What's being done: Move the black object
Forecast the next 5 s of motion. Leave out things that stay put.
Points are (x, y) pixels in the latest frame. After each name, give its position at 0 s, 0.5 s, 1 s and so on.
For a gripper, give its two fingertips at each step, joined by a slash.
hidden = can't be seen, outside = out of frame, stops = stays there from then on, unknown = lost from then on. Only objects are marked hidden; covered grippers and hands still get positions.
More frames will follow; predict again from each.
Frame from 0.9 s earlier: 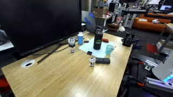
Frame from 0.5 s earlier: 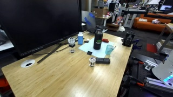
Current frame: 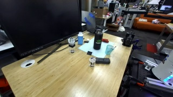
gripper: (121, 5)/(117, 1) (118, 25)/(118, 25) (118, 25)/(118, 25) (115, 41)/(115, 44) (112, 50)/(114, 55) (111, 52)/(113, 58) (107, 55)/(110, 62) (103, 55)/(106, 62) (101, 56)/(104, 63) (101, 59)/(103, 63) (101, 59)/(103, 62)

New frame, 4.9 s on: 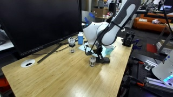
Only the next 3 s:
black rectangular case: (102, 60) (101, 54) (98, 47) (92, 43) (87, 47) (84, 52) (84, 55)
gripper: (101, 59)/(103, 63) (101, 55)/(102, 58) (98, 46)/(98, 50) (91, 40)/(92, 44) (85, 46)/(88, 49) (81, 52)/(85, 54) (82, 52)/(86, 54)

